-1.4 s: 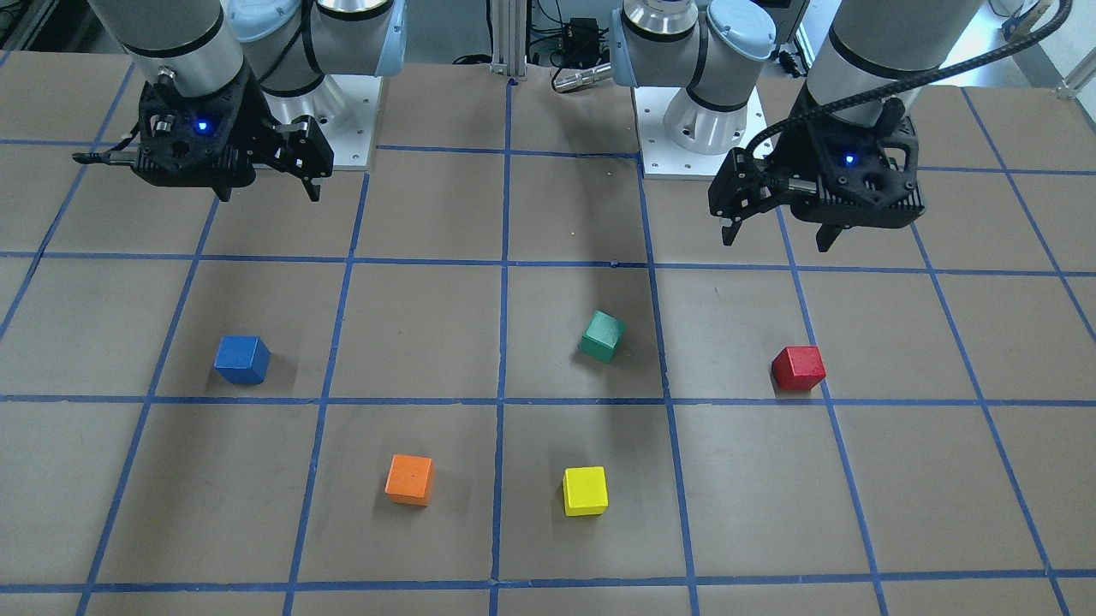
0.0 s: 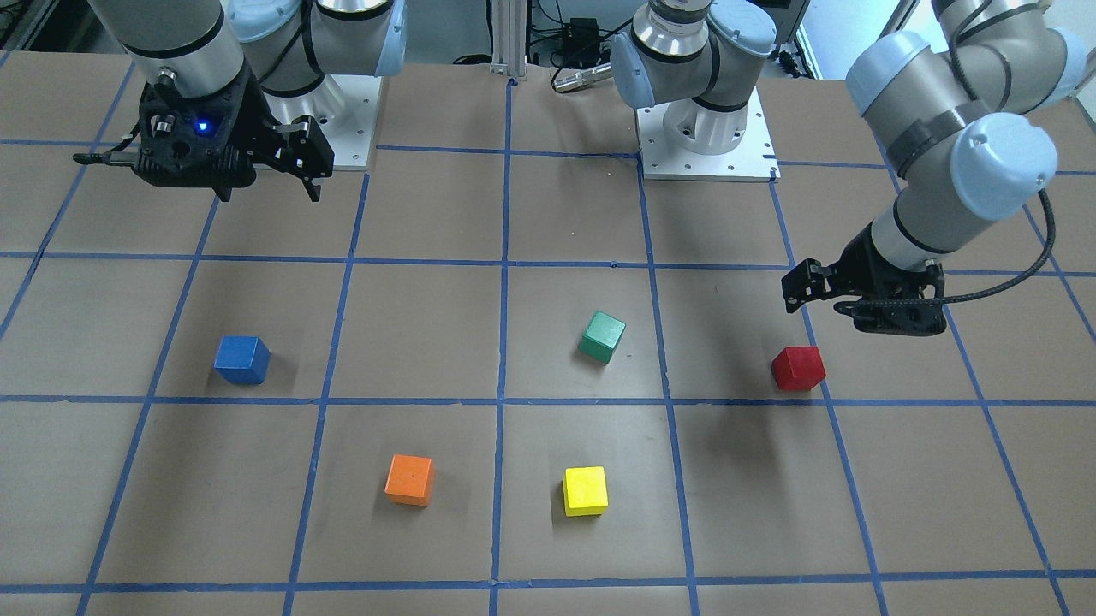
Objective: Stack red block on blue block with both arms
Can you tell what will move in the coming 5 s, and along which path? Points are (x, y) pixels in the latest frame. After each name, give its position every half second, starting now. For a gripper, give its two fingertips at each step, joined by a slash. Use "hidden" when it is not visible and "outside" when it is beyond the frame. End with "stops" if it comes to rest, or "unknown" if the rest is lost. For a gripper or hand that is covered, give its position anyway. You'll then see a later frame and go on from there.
red block: (798, 368) (798, 368) (794, 366) (781, 361) (727, 363) (609, 376) (551, 388) (519, 399) (502, 406) stops
robot's left gripper: (849, 324)/(789, 320) (833, 351)/(776, 346) (827, 367)/(780, 362) (824, 362)/(789, 358) (759, 356)/(721, 353) (633, 365)/(593, 365) (545, 389)/(507, 389) (522, 398)/(486, 396) (540, 401)/(477, 399) (654, 395)/(581, 391) (787, 314)/(704, 306)
robot's right gripper: (314, 196)/(233, 196) (314, 196)/(233, 196) (314, 196)/(233, 196) (314, 196)/(233, 196) (314, 196)/(233, 196) (314, 195)/(233, 196) (313, 196)/(232, 197) (312, 198)/(231, 198) (312, 199)/(231, 200) (315, 202)/(235, 203) (330, 242)/(253, 243)

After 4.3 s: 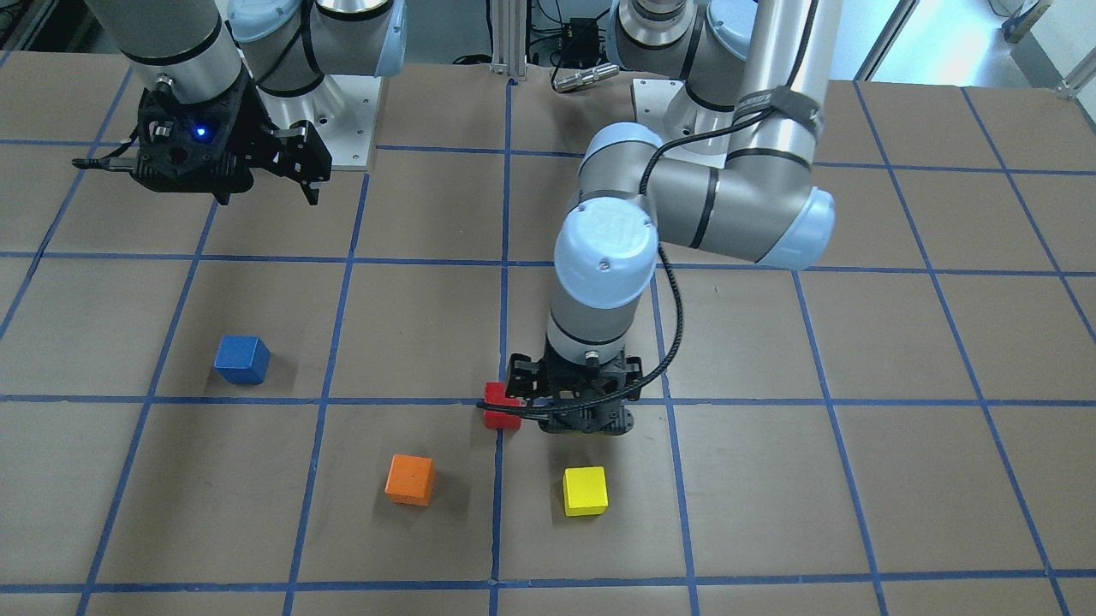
red block: (502, 406) (502, 406) (502, 406) (502, 406) (502, 406) (502, 406) (502, 406) (500, 403) (496, 400) (485, 394) (391, 363)
robot's left gripper: (603, 405)/(534, 404) (755, 352)/(675, 344) (810, 256)/(723, 248) (819, 249)/(733, 241) (816, 235)/(729, 227) (813, 231)/(726, 223) stops
robot's right gripper: (312, 200)/(232, 200) (327, 221)/(250, 222) (351, 282)/(272, 287) (428, 336)/(351, 345) (493, 373)/(423, 378) (529, 382)/(464, 384) (535, 391)/(473, 392) (533, 394)/(473, 395) (522, 397)/(485, 398) (507, 391)/(468, 390) (408, 343)/(363, 339)

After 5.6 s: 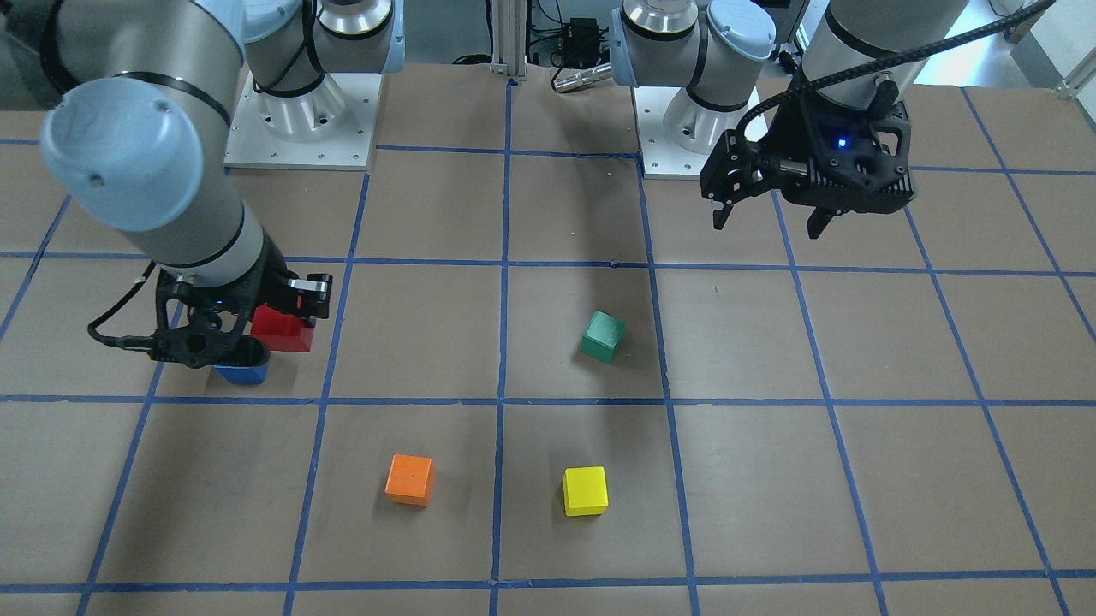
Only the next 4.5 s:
red block: (283, 327) (221, 334) (204, 338) (217, 340) (225, 340) stops
robot's right gripper: (280, 315)/(233, 313) (234, 320)/(191, 318) (230, 336)/(190, 336) (241, 336)/(202, 336) (247, 334)/(209, 334) (250, 333)/(207, 333) (253, 329)/(188, 330) (224, 303)/(147, 305) (269, 271)/(182, 278) (281, 254)/(191, 259)

